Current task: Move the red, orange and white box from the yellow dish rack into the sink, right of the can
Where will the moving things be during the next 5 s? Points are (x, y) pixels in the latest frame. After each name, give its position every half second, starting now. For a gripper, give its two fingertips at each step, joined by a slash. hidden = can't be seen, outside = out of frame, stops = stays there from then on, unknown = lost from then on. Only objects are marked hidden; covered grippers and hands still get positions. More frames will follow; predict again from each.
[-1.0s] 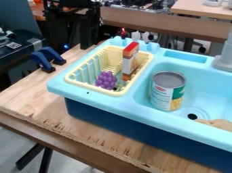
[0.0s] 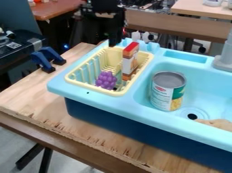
red, orange and white box: (130, 61) (130, 61) (130, 61) (130, 61) (130, 61) (124, 59) (125, 22) (158, 44) (196, 60) (210, 87) (202, 98)
black robot gripper: (90, 43)/(113, 46) (108, 45)/(129, 48) (116, 45)/(137, 50) (117, 49)/(136, 54) (121, 54)/(133, 57) (114, 52)/(126, 54) (113, 13)/(128, 16) (146, 37)/(162, 38) (183, 54)/(200, 54) (198, 81)/(216, 82) (193, 92)/(211, 94)

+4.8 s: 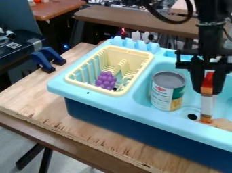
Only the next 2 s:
red, orange and white box: (208, 98) (197, 98) stops
black robot gripper: (198, 92)/(216, 94) (189, 93)/(206, 94) (191, 90)/(208, 91) (189, 89)/(207, 91) (181, 82)/(208, 88)

